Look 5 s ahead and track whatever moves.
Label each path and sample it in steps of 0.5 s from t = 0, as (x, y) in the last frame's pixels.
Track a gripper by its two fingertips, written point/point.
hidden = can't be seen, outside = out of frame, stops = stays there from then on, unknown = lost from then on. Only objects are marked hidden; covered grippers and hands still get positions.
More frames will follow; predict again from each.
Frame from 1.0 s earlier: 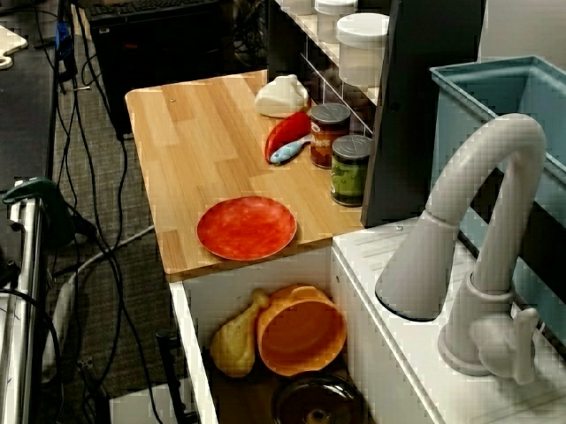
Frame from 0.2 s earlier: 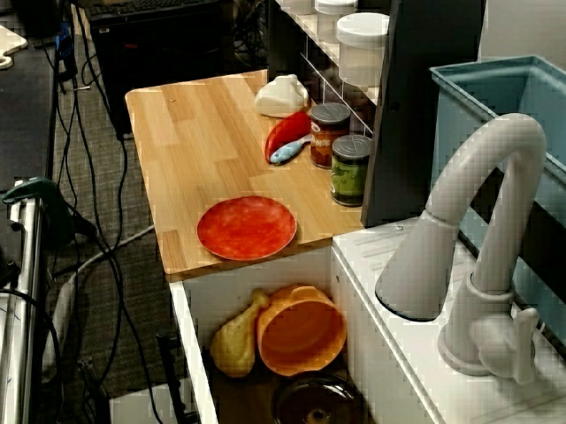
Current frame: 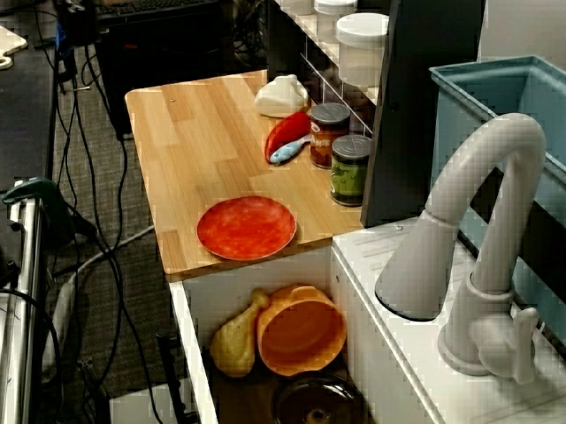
black robot gripper: (78, 44)/(88, 42) (141, 46)/(152, 44) (187, 42)/(198, 38) (199, 44)/(209, 40) (211, 46)/(221, 42) (222, 54)/(231, 51) (217, 88)/(226, 83) (201, 119)/(210, 114) (201, 135)/(211, 130) (208, 145)/(217, 140) (208, 145)/(217, 140)

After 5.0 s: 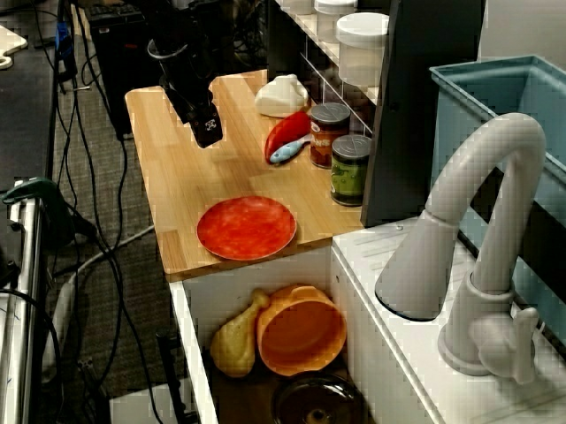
red plate: (247, 228) (247, 228) (247, 228) (247, 228) (247, 228) (247, 228) (247, 229) (248, 232) (258, 230) (271, 228) (283, 225)
black robot gripper: (208, 145)/(217, 140) (211, 193)/(220, 190) (224, 193)/(234, 193) (236, 179)/(246, 179) (234, 175)/(245, 173) (232, 179)/(243, 177) (232, 188)/(242, 186) (234, 200)/(245, 197) (228, 209)/(238, 207) (219, 217)/(230, 216) (210, 225)/(222, 225)

